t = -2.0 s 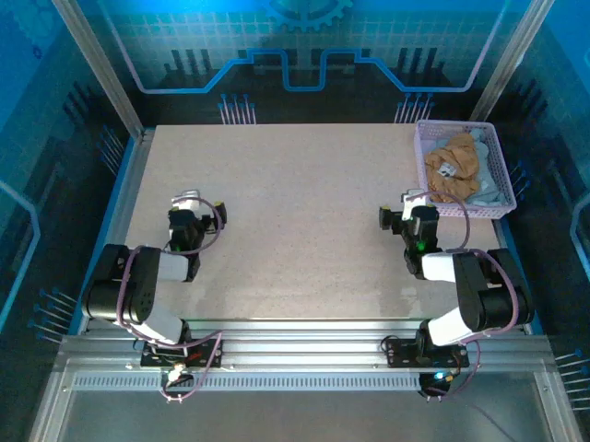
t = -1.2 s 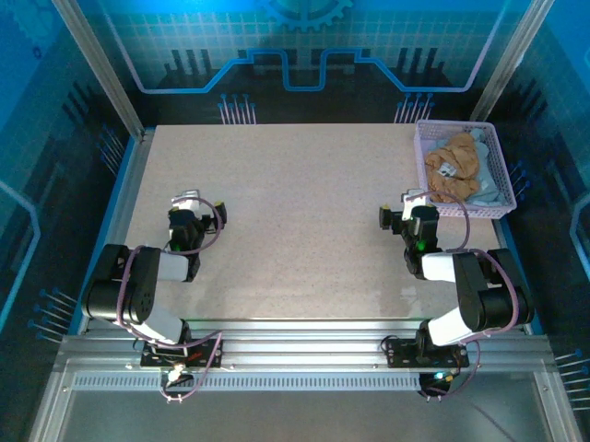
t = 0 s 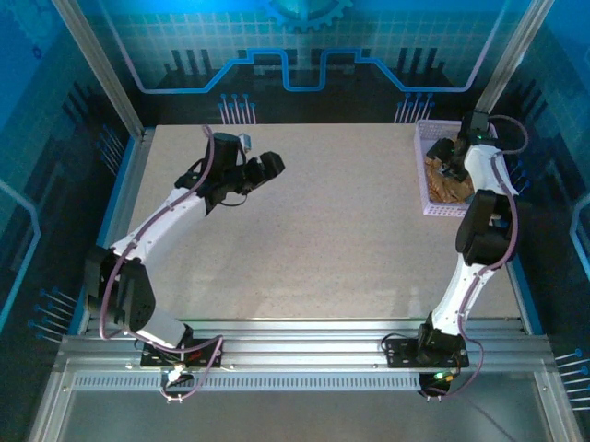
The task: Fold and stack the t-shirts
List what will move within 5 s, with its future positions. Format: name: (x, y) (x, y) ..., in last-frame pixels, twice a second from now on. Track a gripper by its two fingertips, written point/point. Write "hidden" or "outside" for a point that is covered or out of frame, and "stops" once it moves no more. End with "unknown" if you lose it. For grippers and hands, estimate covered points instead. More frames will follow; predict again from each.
tan t-shirt: (452, 168) (452, 170) (429, 147) (325, 177) (282, 210) (275, 212) (275, 207) (282, 198) (294, 186) (289, 193) (295, 199)
robot's left gripper: (261, 178)/(280, 166) (260, 185)/(275, 175) (261, 185)/(274, 176) (235, 187)/(251, 176) (223, 226)/(239, 213) (246, 267)/(259, 254) (249, 237)/(249, 237) (228, 183)/(228, 183) (197, 144)/(197, 144) (194, 101)/(194, 100) (228, 178)/(238, 163)
robot's right gripper: (433, 157)/(451, 172) (437, 176)/(437, 177) (428, 108)/(429, 108) (318, 123)/(318, 123) (314, 191)/(330, 194) (322, 228)/(336, 232) (322, 209)/(322, 209) (337, 154)/(337, 154) (381, 124)/(381, 124) (402, 113)/(402, 113) (360, 176)/(375, 185)

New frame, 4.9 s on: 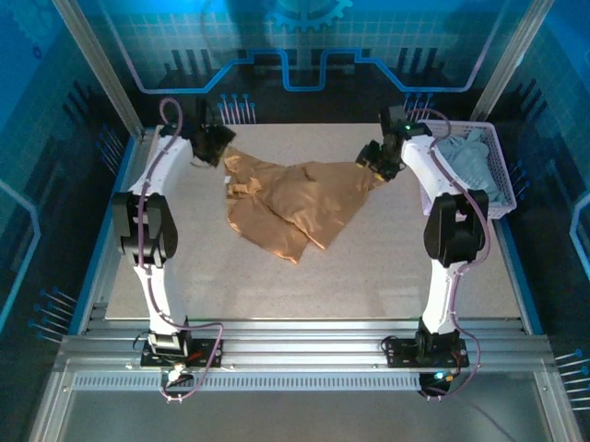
tan t-shirt: (295, 199) (293, 199) (285, 206) (277, 213) (273, 217) (270, 219) (274, 211) (291, 197) stops
robot's left gripper: (222, 155)/(232, 139) (259, 251)/(271, 238) (284, 252)/(288, 248) (242, 255)/(243, 255) (220, 269)/(221, 269) (218, 269)/(218, 269) (214, 269)/(214, 268) (214, 263)/(214, 263) stops
robot's right gripper: (361, 164)/(375, 174) (324, 222)/(342, 225) (310, 227)/(323, 228) (328, 231)/(328, 231) (280, 267)/(297, 253) (271, 283)/(279, 273) (308, 213)/(308, 213) (362, 115)/(365, 116) (363, 164)/(378, 170) (354, 224)/(365, 229) (359, 223)/(360, 223)

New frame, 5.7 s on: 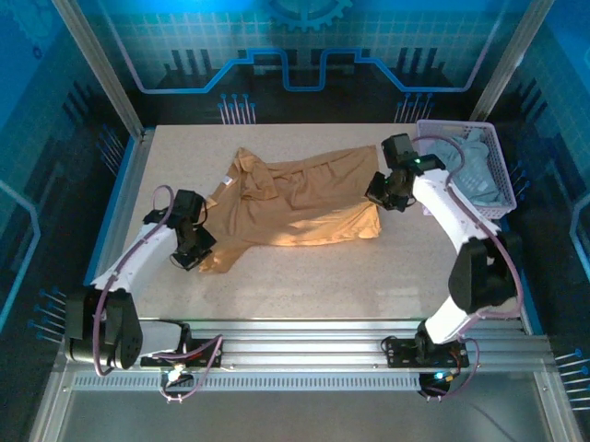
robot's left gripper: (204, 256)/(204, 256) (205, 244)/(205, 244) (196, 254)/(196, 253) (199, 252)/(200, 252) (202, 249)/(203, 249) (204, 249)/(204, 248) (204, 251)/(204, 250) stops
robot's right gripper: (375, 202)/(375, 202) (370, 198)/(371, 199) (378, 222)/(378, 223) (368, 205)/(375, 208) (370, 222)/(380, 228) (368, 228)/(374, 231) (374, 225)/(374, 225) (373, 237)/(377, 239) (370, 244)/(381, 249) (372, 248)/(378, 251) (373, 244)/(374, 244)

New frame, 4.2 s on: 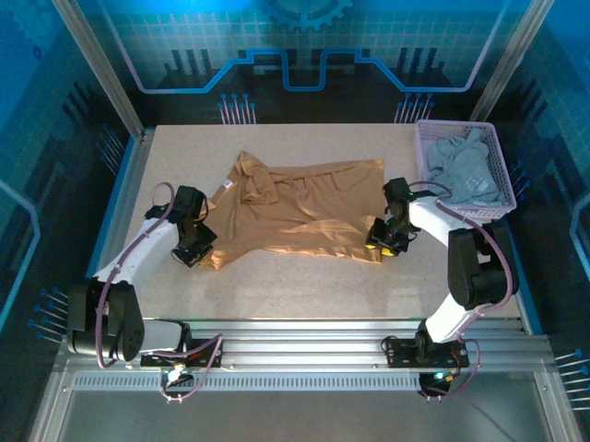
tan t-shirt: (295, 212) (295, 212) (295, 211) (296, 211) (300, 220) (302, 227) (303, 227) (303, 214) (301, 184) (300, 153) (288, 159)
robot's left gripper: (205, 253)/(205, 253) (205, 253)/(205, 253) (205, 254)/(205, 254) (205, 255)/(205, 255) (204, 258)/(204, 257) (204, 260)/(205, 260) (207, 264)/(207, 264) (220, 271)/(220, 270) (220, 260)/(220, 260) (198, 116)/(199, 115) (122, 58)/(122, 57)
robot's right gripper: (370, 246)/(382, 251) (372, 247)/(377, 249) (373, 243)/(373, 243) (375, 245)/(375, 245) (383, 281)/(383, 281) (380, 283)/(395, 292) (375, 295)/(382, 303) (391, 257)/(392, 257) (388, 232)/(389, 232) (398, 114)/(399, 114) (434, 96)/(435, 96)

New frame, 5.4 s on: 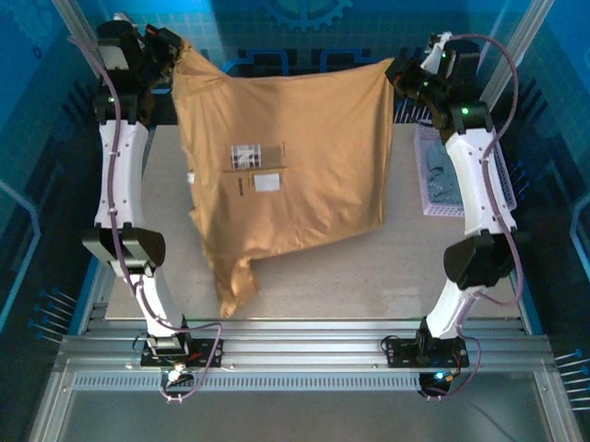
tan t-shirt: (278, 164) (281, 62) (269, 169) (269, 193) (280, 200) (291, 206) (300, 212) (301, 215) (302, 218) stops
robot's left gripper: (173, 36)/(173, 35) (150, 11)/(150, 11) (230, 243)/(230, 243) (246, 274)/(246, 274) (252, 273)/(252, 272) (232, 242)/(238, 229) (223, 175)/(228, 166) (237, 212)/(239, 210) (233, 157)/(238, 149) (236, 169)/(246, 162) (245, 174)/(246, 173)
robot's right gripper: (387, 67)/(387, 68) (412, 23)/(412, 24) (368, 186)/(369, 187) (379, 219)/(379, 219) (412, 245)/(412, 245) (403, 223)/(415, 230) (356, 188)/(363, 192) (363, 216)/(371, 219) (366, 213)/(375, 217) (364, 210)/(372, 213) (363, 209)/(371, 212)

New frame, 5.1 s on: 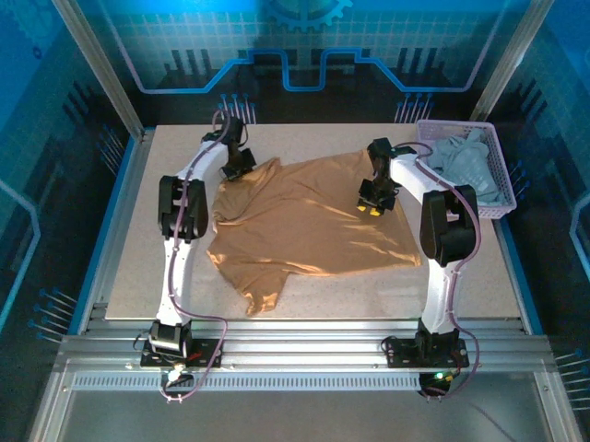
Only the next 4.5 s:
tan t-shirt: (303, 221) (302, 221) (307, 226) (307, 227) (305, 224) (303, 221) (302, 218) (301, 218) (301, 218) (289, 202)
robot's left gripper: (247, 173)/(247, 173) (243, 166)/(243, 165) (257, 226)/(274, 222) (247, 187)/(262, 181) (252, 206)/(262, 204) (255, 209)/(255, 208) (239, 145)/(239, 145) (204, 159)/(229, 148) (241, 204)/(244, 200) (239, 160)/(242, 155)
robot's right gripper: (363, 209)/(371, 212) (362, 209)/(370, 212) (363, 213)/(370, 216) (362, 212)/(370, 216) (360, 208)/(369, 212) (356, 200)/(366, 205) (354, 196)/(363, 201) (350, 196)/(362, 202) (345, 194)/(354, 199) (346, 181)/(354, 187)

